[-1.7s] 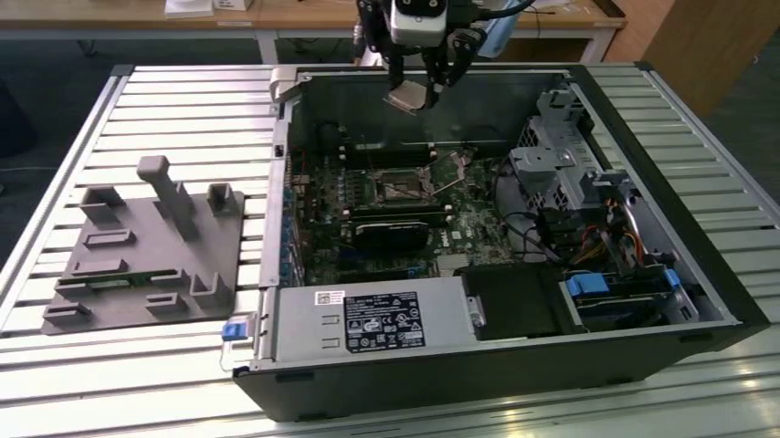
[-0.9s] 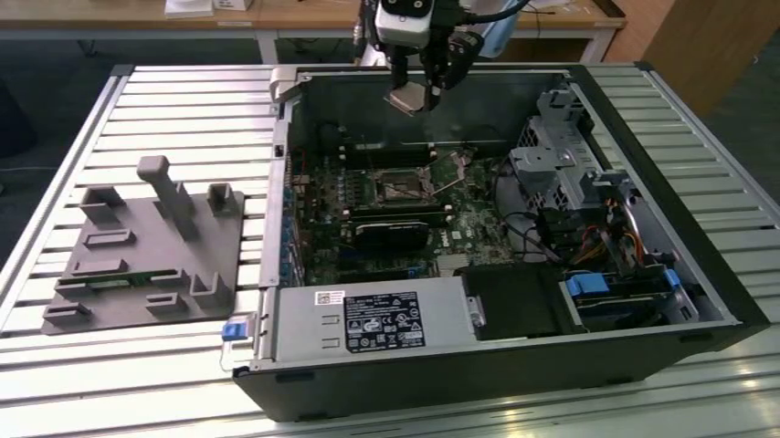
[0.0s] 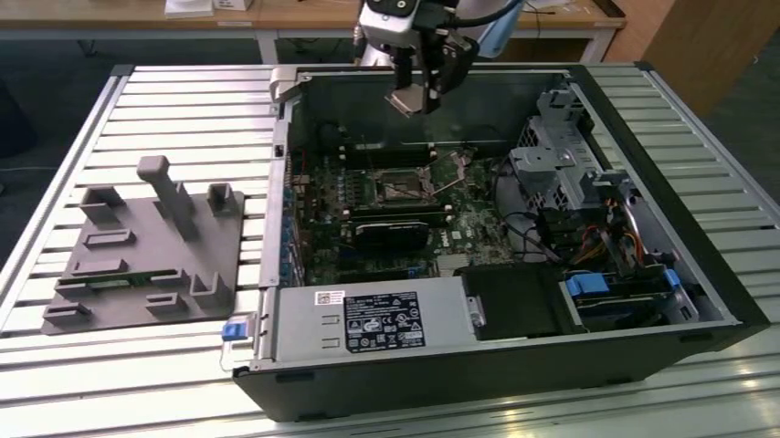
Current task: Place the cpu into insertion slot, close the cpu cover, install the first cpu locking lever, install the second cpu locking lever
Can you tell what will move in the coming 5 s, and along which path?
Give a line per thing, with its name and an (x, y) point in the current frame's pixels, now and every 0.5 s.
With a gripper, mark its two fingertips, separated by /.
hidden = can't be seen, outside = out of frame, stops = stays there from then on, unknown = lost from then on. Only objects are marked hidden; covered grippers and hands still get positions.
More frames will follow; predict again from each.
silver CPU chip: (409, 101) (410, 102) (411, 103) (411, 104) (412, 106) (412, 107) (412, 109) (411, 113) (411, 116) (410, 119) (410, 123)
gripper: (427, 121)/(404, 101) (427, 123)/(406, 102) (426, 125)/(408, 103) (426, 126)/(410, 104) (425, 128)/(412, 105) (424, 130)/(414, 106) (423, 133)/(413, 110) (422, 138)/(414, 114) (420, 142)/(413, 118) stops

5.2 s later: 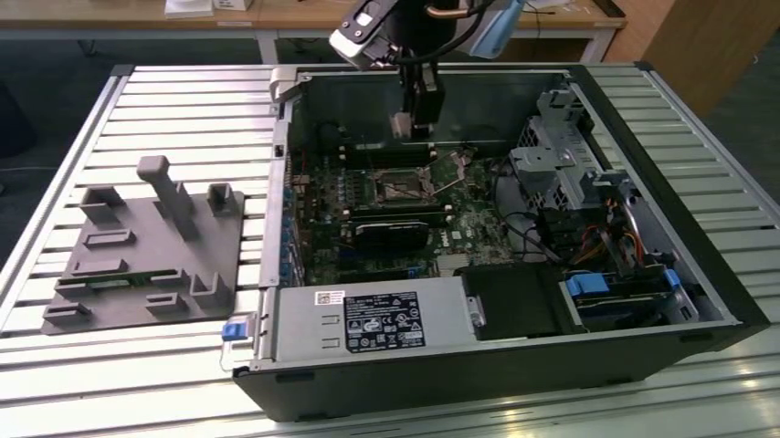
silver CPU chip: (409, 124) (409, 127) (409, 130) (409, 133) (408, 136) (408, 138) (408, 141) (408, 142) stops
gripper: (417, 148)/(411, 125) (417, 151)/(410, 128) (416, 153)/(410, 131) (415, 156)/(409, 133) (415, 158)/(409, 136) (415, 160)/(409, 138) (415, 162)/(408, 139) (414, 164)/(408, 141) stops

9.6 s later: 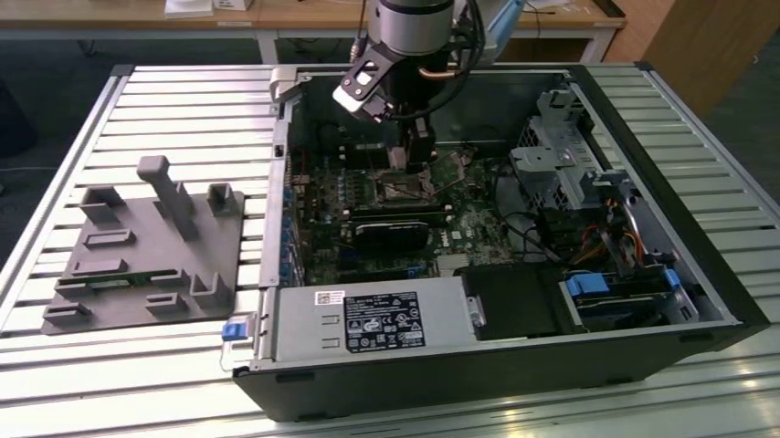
silver CPU chip: (406, 157) (406, 158) (406, 159) (406, 161) (406, 162) (406, 163) (406, 165) (406, 167) (406, 170) stops
gripper: (412, 179)/(406, 157) (412, 180)/(406, 158) (412, 182)/(406, 159) (412, 182)/(406, 160) (412, 183)/(406, 160) (412, 184)/(406, 161) (411, 185)/(405, 163) (411, 187)/(405, 165) (410, 190)/(405, 168) stops

